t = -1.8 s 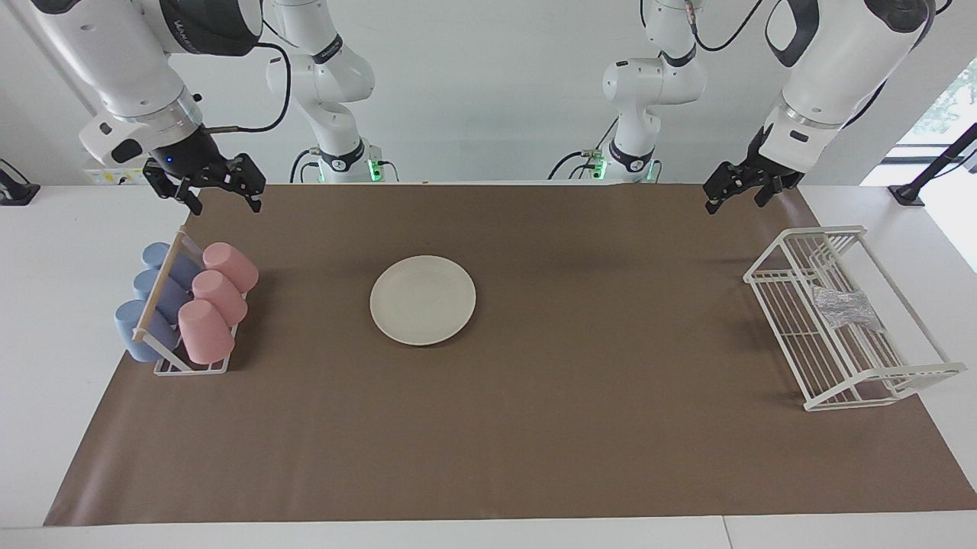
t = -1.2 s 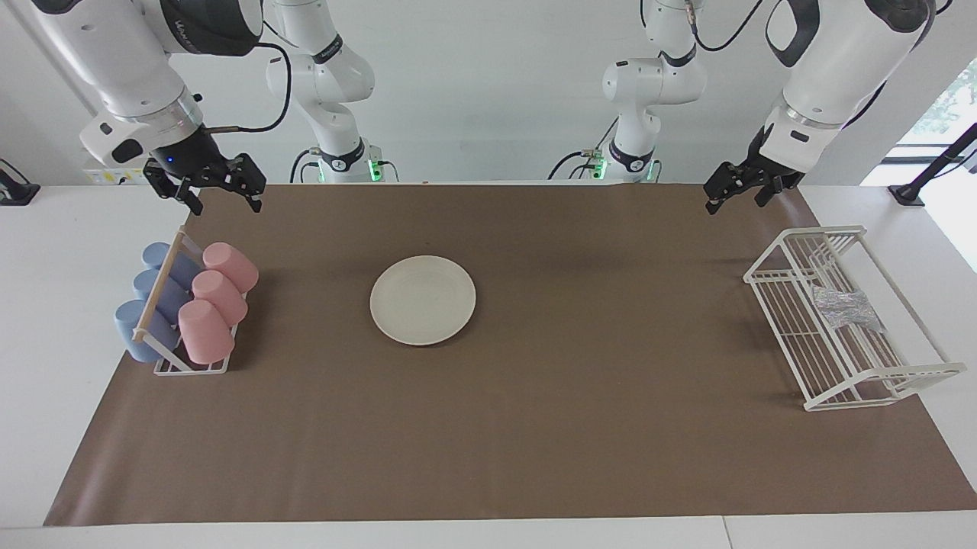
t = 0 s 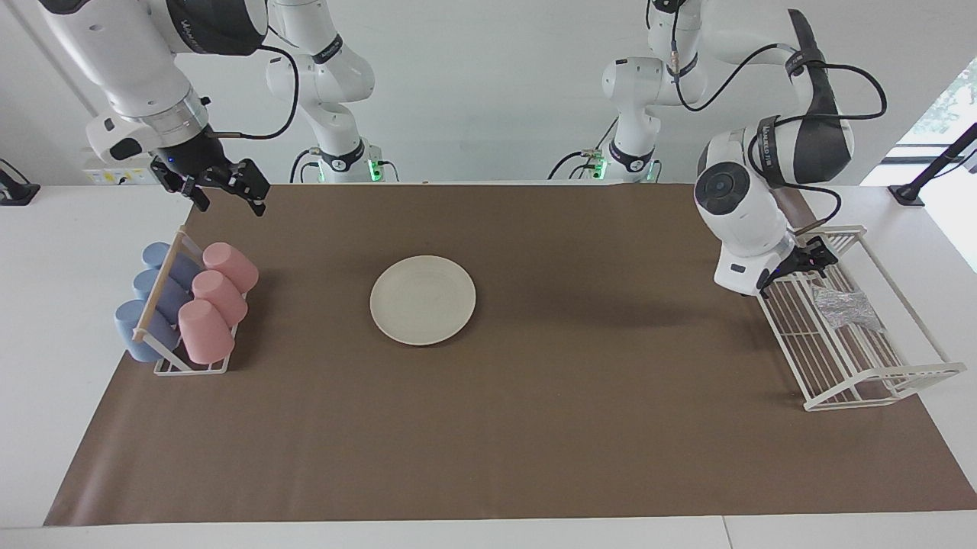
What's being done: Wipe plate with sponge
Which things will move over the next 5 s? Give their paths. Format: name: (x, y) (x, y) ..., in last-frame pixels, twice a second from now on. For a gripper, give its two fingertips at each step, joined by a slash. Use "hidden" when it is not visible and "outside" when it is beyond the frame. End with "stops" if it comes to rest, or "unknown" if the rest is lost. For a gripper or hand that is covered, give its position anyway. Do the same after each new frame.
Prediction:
silver mesh sponge: (847, 310) (847, 310) (848, 309) (850, 308) (830, 301) (753, 275) (673, 239) (611, 218) (564, 213) (551, 210) (550, 210)
robot's left gripper: (768, 293)/(821, 273) (804, 310)/(856, 289) (814, 311)/(848, 297) (829, 310)/(830, 309) (825, 299)/(826, 299) (747, 262)/(748, 261) (690, 229)/(691, 229) (629, 205)/(629, 205) (584, 203)/(585, 204) (571, 203)/(571, 204) (571, 203)/(571, 204)
robot's right gripper: (207, 207)/(259, 212) (242, 202)/(286, 215) (290, 195)/(329, 214) (315, 191)/(351, 213) (328, 188)/(359, 211) (337, 184)/(363, 211) (391, 173)/(404, 206) (458, 187)/(468, 217) (511, 192)/(522, 222) (534, 190)/(536, 223) (535, 188)/(537, 221)

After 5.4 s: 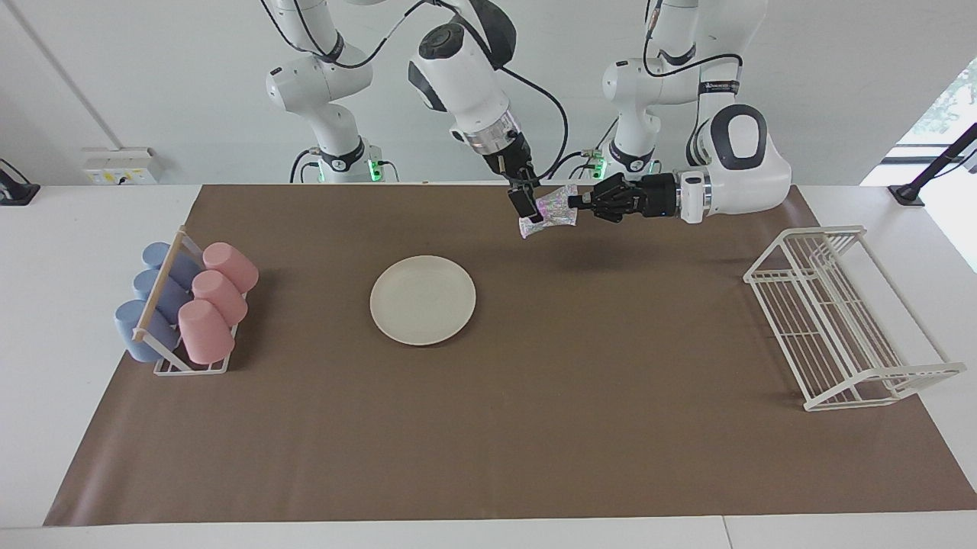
silver mesh sponge: (550, 210) (550, 210) (551, 212) (550, 212) (520, 232) (470, 263) (443, 284) (420, 298) (422, 298) (443, 291) (411, 303)
robot's left gripper: (571, 203)/(571, 204) (572, 203)/(572, 204) (572, 203)/(572, 204) (572, 201)/(572, 206) (582, 190)/(581, 216) (593, 202)/(602, 224) (611, 216)/(630, 234) (622, 219)/(644, 236) (623, 219)/(645, 236) (627, 222)/(651, 238) (629, 224)/(654, 237)
robot's right gripper: (537, 190)/(539, 222) (538, 195)/(540, 225) (547, 208)/(548, 219) (548, 213)/(548, 216) (519, 234)/(520, 237) (455, 269)/(457, 271) (435, 287)/(437, 289) (410, 303)/(411, 305) (402, 305)/(404, 308) (443, 291)/(444, 293) (399, 309)/(401, 311)

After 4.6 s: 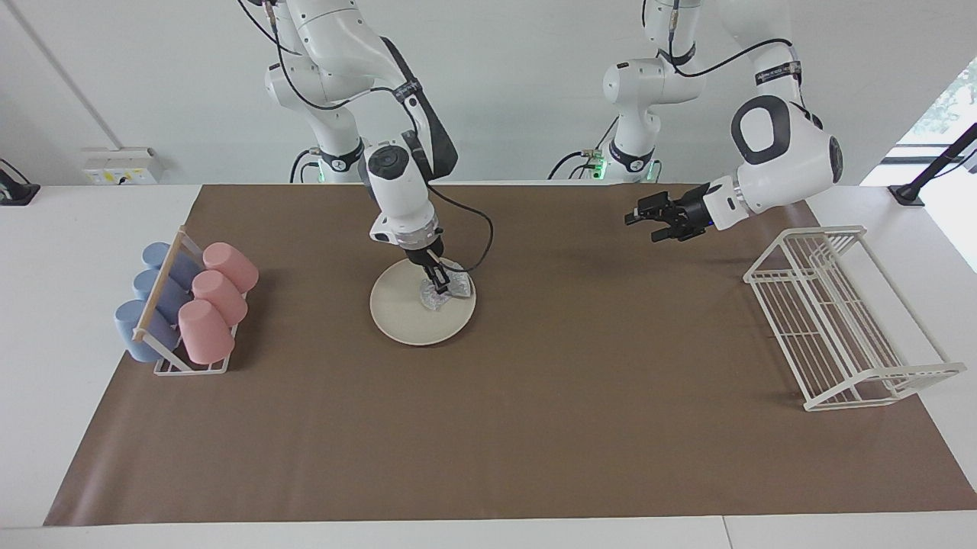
silver mesh sponge: (446, 290) (406, 305) (433, 294) (461, 274) (490, 244) (512, 219) (516, 211) stops
robot's left gripper: (628, 222)/(652, 238) (629, 225)/(653, 237) (626, 227)/(651, 238) (626, 228)/(651, 239) (619, 228)/(644, 239) (598, 205)/(609, 227) (573, 190)/(578, 216) (545, 203)/(553, 228) (536, 199)/(544, 222) (534, 205)/(535, 208) (535, 206)/(536, 208)
robot's right gripper: (440, 292)/(442, 294) (399, 310)/(401, 312) (437, 294)/(439, 296) (451, 285)/(452, 287) (494, 244)/(495, 247) (514, 209)/(515, 212) stops

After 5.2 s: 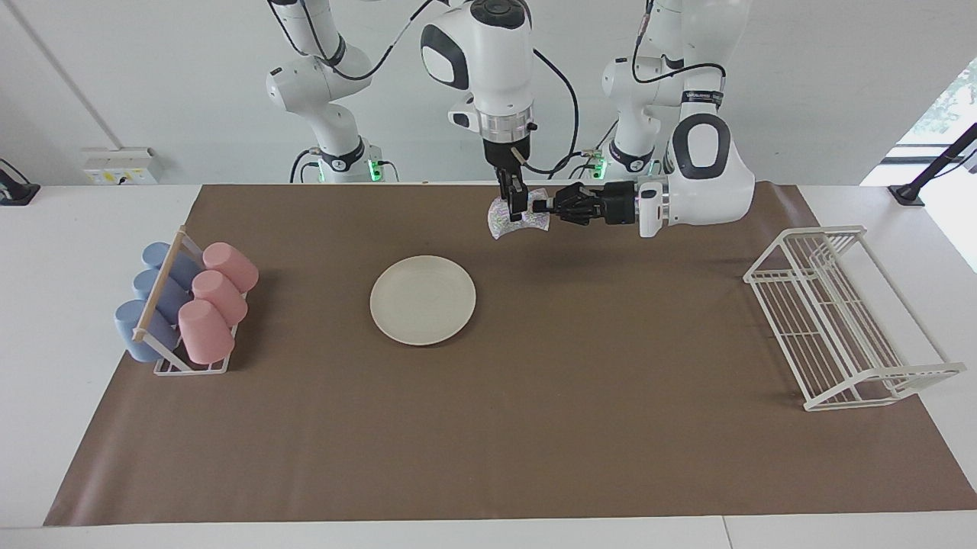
silver mesh sponge: (519, 214) (539, 232) (555, 251) (646, 238) (730, 235) (818, 269) (846, 296) (835, 302) stops
robot's left gripper: (536, 207)/(536, 208) (551, 224)/(552, 225) (556, 234)/(558, 234) (638, 226)/(640, 225) (714, 229)/(716, 228) (801, 268)/(803, 267) (828, 291)/(830, 290) (818, 296)/(822, 293) (797, 308)/(837, 285) (789, 310)/(834, 283) (771, 287)/(819, 260)
robot's right gripper: (509, 202)/(516, 221) (415, 196)/(453, 217) (309, 187)/(359, 195) (260, 198)/(313, 197) (238, 202)/(292, 198) (238, 204)/(293, 201) (235, 213)/(289, 209) (213, 209)/(269, 207) (198, 215)/(255, 212) stops

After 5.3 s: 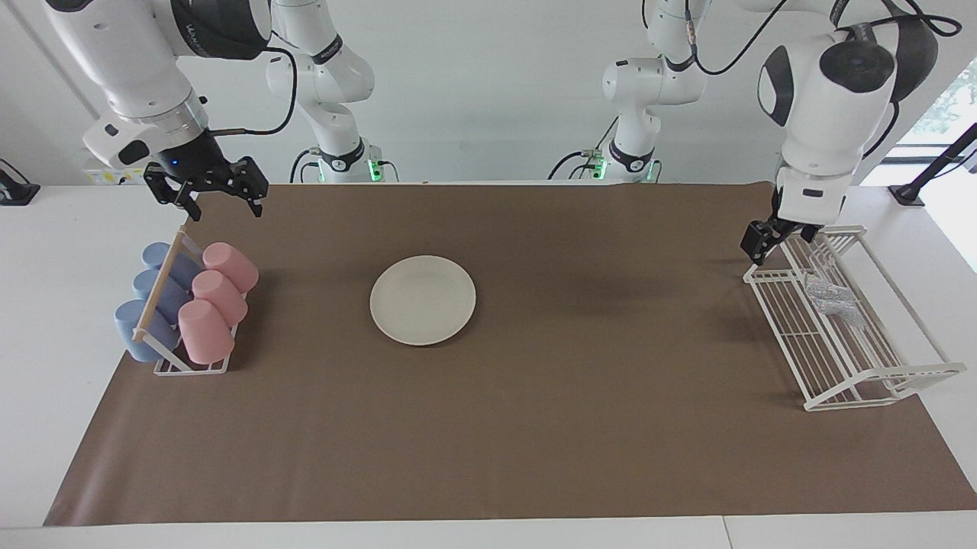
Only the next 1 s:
robot's left gripper: (758, 253)/(804, 233) (730, 196)/(775, 187) (713, 217)/(757, 210)

